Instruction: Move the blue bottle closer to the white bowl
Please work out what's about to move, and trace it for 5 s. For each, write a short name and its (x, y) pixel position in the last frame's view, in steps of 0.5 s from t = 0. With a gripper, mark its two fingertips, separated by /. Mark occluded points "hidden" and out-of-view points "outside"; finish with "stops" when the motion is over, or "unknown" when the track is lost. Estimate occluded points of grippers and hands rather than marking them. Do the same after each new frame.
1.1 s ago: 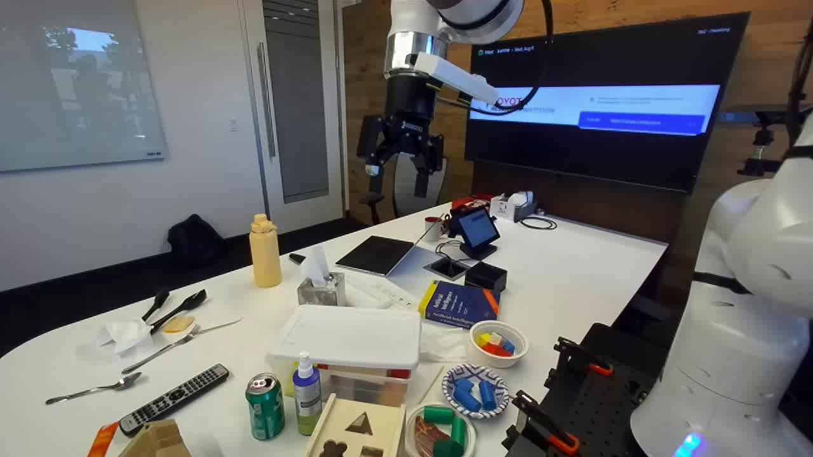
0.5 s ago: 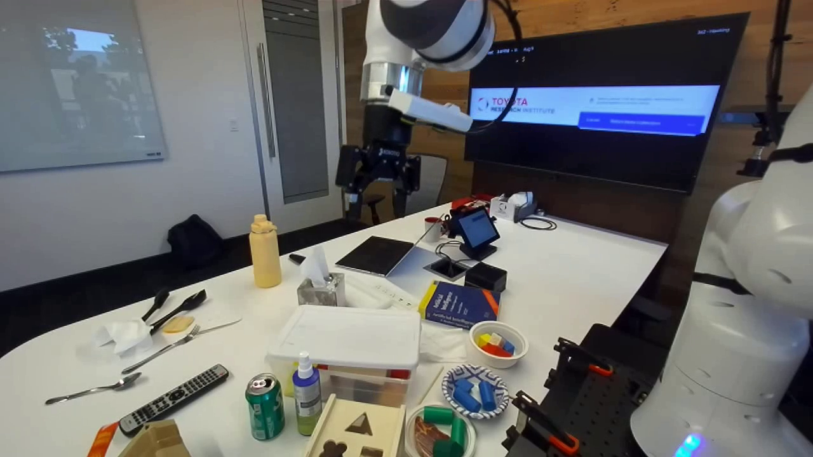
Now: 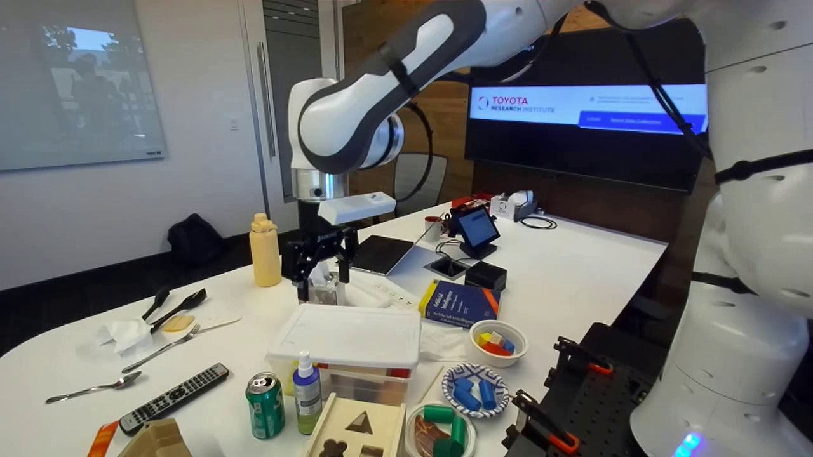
blue spray bottle: (307, 397) (307, 397) (307, 397) (307, 397) (307, 397) (307, 397) (297, 389) (298, 347) (330, 290) (392, 251) (443, 258)
gripper: (342, 282)/(305, 298) (329, 319)/(292, 339) (327, 349)/(288, 372) (325, 355)/(286, 378) (321, 361)/(283, 383) (315, 371)/(293, 385) (311, 370)/(288, 384) (301, 324)/(276, 332) (333, 262)/(308, 266) (410, 229)/(389, 228) (477, 231)/(459, 227)

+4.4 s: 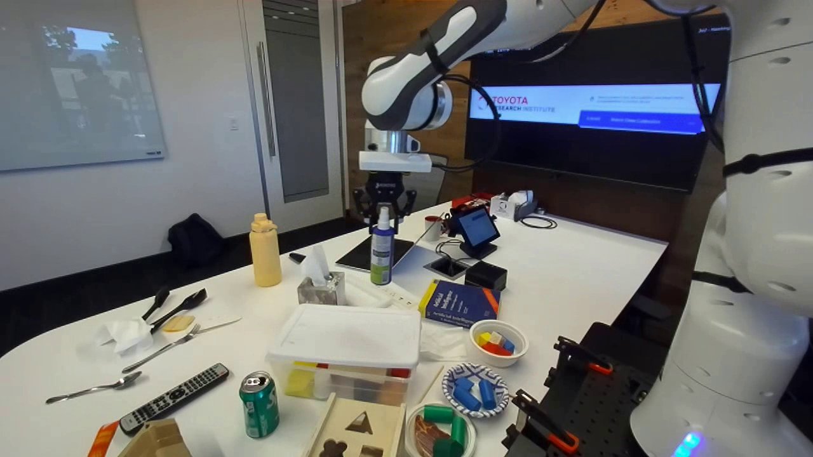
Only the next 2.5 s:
blue spray bottle: (381, 250) (433, 256) (485, 263) (512, 279) (524, 301) (530, 312)
gripper: (394, 234)/(372, 234) (467, 227)/(448, 224) (506, 244)/(488, 240) (532, 275)/(514, 271) (545, 294)/(526, 289) (542, 299)/(520, 292)

